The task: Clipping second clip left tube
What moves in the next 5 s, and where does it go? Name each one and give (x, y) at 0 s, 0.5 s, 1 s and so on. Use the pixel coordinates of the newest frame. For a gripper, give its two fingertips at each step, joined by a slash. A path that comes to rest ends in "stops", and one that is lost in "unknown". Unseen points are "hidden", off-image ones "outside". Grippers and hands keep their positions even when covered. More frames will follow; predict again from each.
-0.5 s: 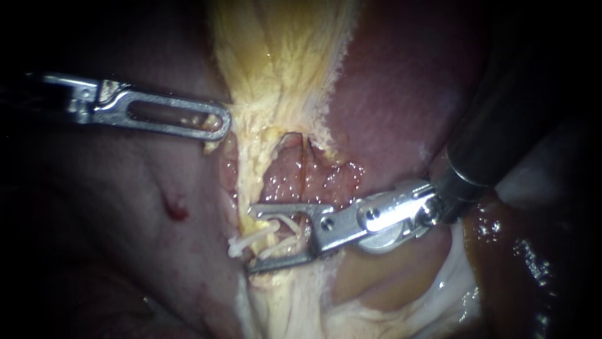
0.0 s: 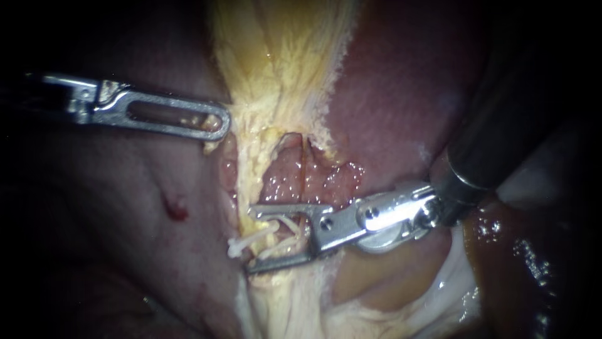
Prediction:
white surgical clip: (279, 234) (283, 231) (287, 227) (290, 224) (277, 237) (261, 245) (261, 262) (260, 269) (257, 269) (256, 265) (256, 257)
white surgical clip: (252, 239) (257, 240) (262, 240) (265, 240) (261, 248) (254, 253) (252, 265) (251, 271) (252, 274) (253, 273) (255, 266)
thick pale yellow tube: (251, 194) (257, 194) (264, 195) (267, 195) (263, 198) (256, 201) (256, 207) (256, 211) (257, 212) (258, 211) (260, 207)
right gripper: (248, 210)/(246, 269) (251, 208)/(252, 265) (255, 205)/(257, 260) (259, 205)/(262, 255) (242, 216)/(245, 271) (220, 226)/(227, 279) (219, 243)/(229, 298) (218, 254)/(227, 301) (216, 261)/(223, 292) (216, 262)/(221, 281) (216, 256)/(220, 269)

